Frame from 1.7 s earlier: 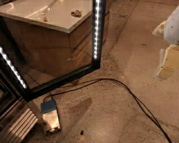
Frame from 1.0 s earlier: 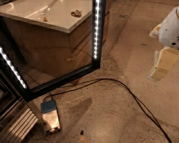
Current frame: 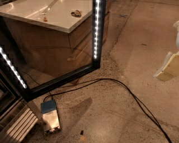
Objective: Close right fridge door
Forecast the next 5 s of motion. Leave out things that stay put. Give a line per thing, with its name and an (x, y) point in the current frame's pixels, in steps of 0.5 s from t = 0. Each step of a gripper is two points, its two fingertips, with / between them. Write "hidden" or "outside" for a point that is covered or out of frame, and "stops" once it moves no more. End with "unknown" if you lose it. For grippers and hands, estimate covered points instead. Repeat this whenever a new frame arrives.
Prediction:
robot gripper: (156, 77)/(174, 25) (158, 57)/(178, 10) (162, 41)/(178, 3) (165, 30)/(178, 0) (163, 27)/(178, 0) (161, 17)/(177, 0) (153, 18)/(171, 0) (147, 21)/(165, 0) (145, 20)/(164, 0) (144, 18)/(163, 0) (146, 16)/(164, 0)

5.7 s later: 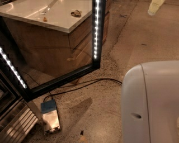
robot gripper: (151, 13)/(168, 0) (150, 12)/(167, 0) (148, 10)/(166, 0) (149, 6)/(166, 0) (150, 3)/(167, 0) (151, 2)/(168, 0) outside outside outside outside (134, 3)/(154, 0)

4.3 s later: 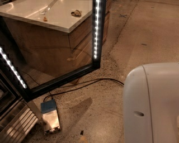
robot gripper: outside (134, 3)/(154, 0) (134, 4)/(154, 0) (123, 9)/(148, 0) (113, 12)/(140, 4) (116, 6)/(144, 2) (119, 2)/(150, 1) (118, 3)/(149, 1) (115, 2)/(145, 0) outside outside

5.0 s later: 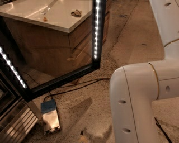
robot gripper: outside outside outside outside outside outside outside (115, 5)/(135, 6) (107, 10)/(138, 13) (107, 14)/(137, 19) (106, 25)/(133, 33)

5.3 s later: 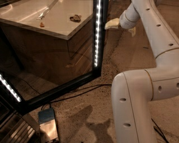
robot gripper: (106, 28)/(133, 35) (108, 31)/(135, 37) (108, 33)/(135, 39) (111, 41)/(136, 46) (113, 43)/(132, 47) (117, 45)/(127, 47) (121, 46)/(123, 46) (121, 46)/(123, 46) (119, 46)/(121, 47) (116, 48)/(118, 48) (113, 49)/(115, 49)

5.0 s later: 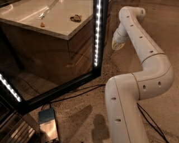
robot gripper: (113, 49)/(115, 49) (115, 46)/(117, 47) (114, 46)/(116, 47) (114, 45)/(115, 46) (113, 44)/(114, 45) (113, 43)/(113, 45) (114, 44)/(115, 46) (111, 41)/(112, 43) (112, 41)/(112, 43) (107, 37)/(108, 39) (104, 38)/(105, 40)

